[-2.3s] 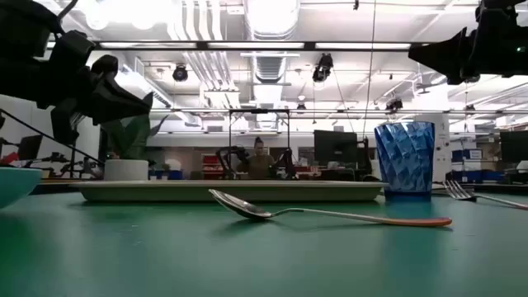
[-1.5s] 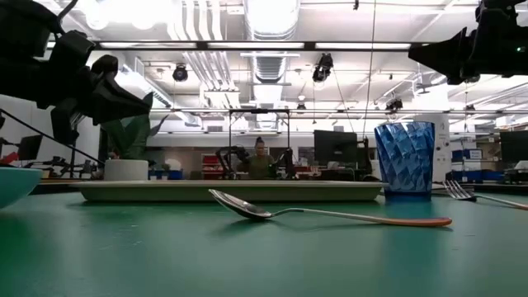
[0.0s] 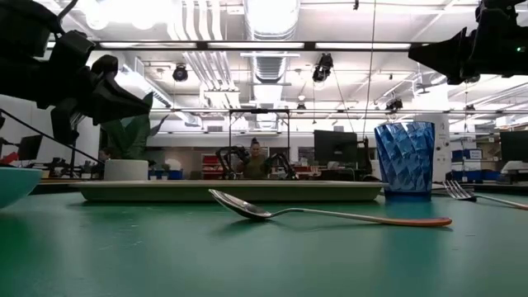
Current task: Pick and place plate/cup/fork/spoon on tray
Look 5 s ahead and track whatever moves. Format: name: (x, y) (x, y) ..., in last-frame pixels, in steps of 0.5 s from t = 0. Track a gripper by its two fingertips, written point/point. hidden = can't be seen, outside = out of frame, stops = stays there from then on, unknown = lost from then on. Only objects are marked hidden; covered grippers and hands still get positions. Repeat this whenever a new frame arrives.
robot's left gripper: (144, 113)/(143, 114) (144, 113)/(143, 114) (144, 113)/(143, 114) (144, 113)/(143, 114) (144, 113)/(143, 114) (147, 91)/(147, 92) (149, 75)/(148, 75) (148, 43)/(148, 42) (146, 19)/(145, 18) stops
robot's right gripper: (402, 67)/(402, 68) (402, 67)/(402, 68) (402, 67)/(402, 68) (402, 67)/(402, 67) (402, 59)/(402, 61) (387, 41)/(387, 42) (377, 45)/(378, 46) (377, 36)/(377, 37) (374, 30)/(374, 31) (366, 29)/(366, 30) (358, 30)/(358, 32)

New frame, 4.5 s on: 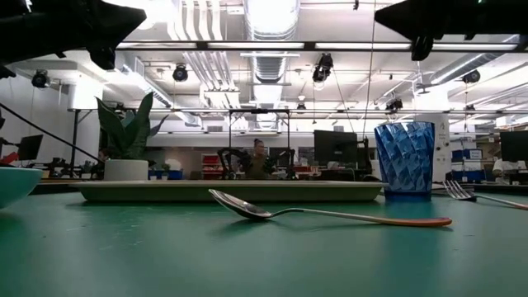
blue faceted cup: (405, 160) (405, 160) (405, 160) (405, 160) (405, 160) (405, 160) (405, 160) (404, 160) (402, 158) (385, 126) (350, 115)
robot's right gripper: (366, 29)/(366, 30) (358, 30)/(358, 32) (333, 53)/(334, 54) (387, 80)/(388, 80) (386, 90)/(391, 93) (383, 105)/(392, 107) (386, 127)/(394, 126) (389, 133)/(393, 132) (392, 132)/(392, 132) (376, 99)/(376, 99) (340, 88)/(340, 88)

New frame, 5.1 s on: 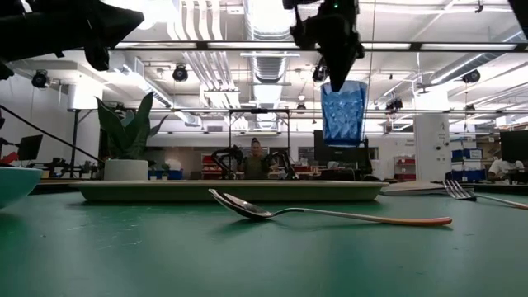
blue faceted cup: (343, 113) (318, 125) (304, 155) (301, 160) stops
robot's left gripper: (143, 20)/(143, 19) (143, 20)/(143, 19) (143, 20)/(143, 19) (143, 19)/(143, 18) (143, 18)/(143, 18) (143, 19)/(143, 18) (143, 20)/(143, 19) (143, 19)/(143, 18) (143, 19)/(143, 18) (160, 27)/(159, 26) outside
robot's right gripper: (337, 90)/(337, 90) (314, 106)/(314, 106) (302, 133)/(302, 133) (300, 138)/(300, 138) (294, 143)/(296, 143) (296, 127)/(299, 127) (309, 135)/(309, 135) (305, 146)/(305, 146) (296, 134)/(296, 134) (272, 94)/(272, 94) (300, 49)/(300, 49)

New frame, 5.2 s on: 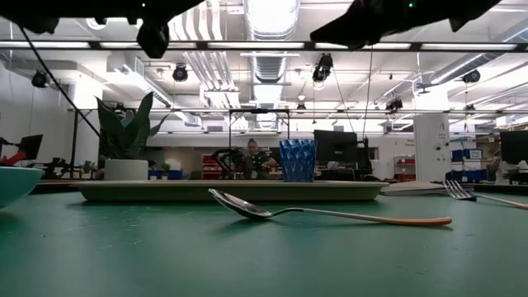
robot's left gripper: outside (207, 27)/(207, 26) outside outside outside outside outside outside outside outside outside
robot's right gripper: (313, 35)/(313, 35) (335, 9)/(335, 9) (336, 0)/(336, 0) outside outside outside outside stops

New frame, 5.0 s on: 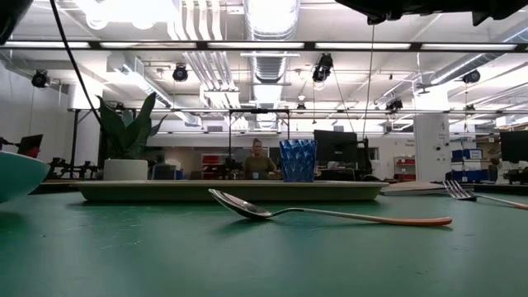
teal plate: (17, 176) (43, 140) (62, 100) (96, 62) (145, 70) (188, 94) (194, 128) (193, 139) (201, 146) (209, 151) (194, 160)
robot's left gripper: outside outside outside outside outside (172, 76)/(172, 76) (169, 126)/(169, 126) (167, 140)/(167, 140) (177, 140)/(177, 140) (181, 149)/(181, 149) (180, 157)/(180, 157)

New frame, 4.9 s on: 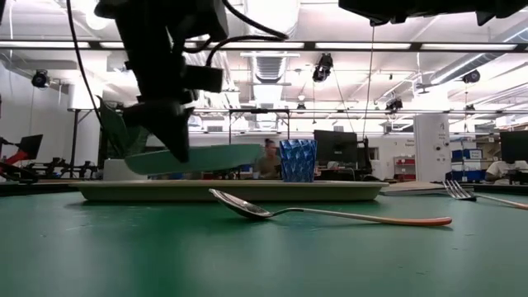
teal plate: (195, 159) (192, 165) (190, 170) (194, 171) (202, 175) (198, 178) stops
robot's left gripper: (184, 156)/(184, 156) (189, 161)/(189, 161) (186, 166)/(186, 166) (184, 168)/(184, 168) (176, 171)/(176, 171) (161, 182)/(161, 182) (159, 183)/(159, 183) (160, 182)/(155, 185) (176, 142)/(174, 144) (183, 123)/(185, 123) (193, 122)/(195, 121)

